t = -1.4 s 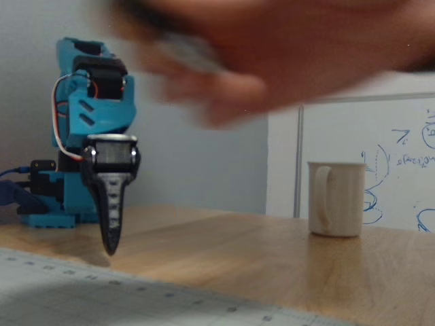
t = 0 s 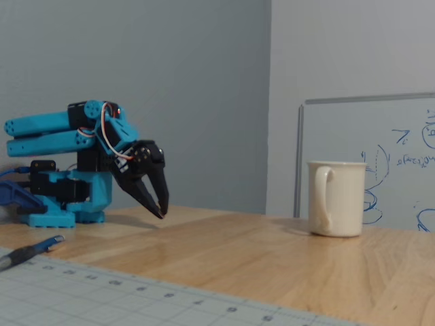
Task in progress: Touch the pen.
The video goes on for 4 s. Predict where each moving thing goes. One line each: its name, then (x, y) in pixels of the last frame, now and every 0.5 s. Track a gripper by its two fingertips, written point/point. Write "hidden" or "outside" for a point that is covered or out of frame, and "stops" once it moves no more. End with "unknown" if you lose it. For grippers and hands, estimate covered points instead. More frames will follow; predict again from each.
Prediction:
gripper: (164, 216)/(164, 216) (164, 216)/(164, 216) (164, 217)/(164, 216) (160, 195)/(161, 195) (113, 180)/(114, 180) (58, 218)/(58, 218) (25, 232)/(25, 232) (20, 233)/(20, 233) (19, 251)/(19, 251)

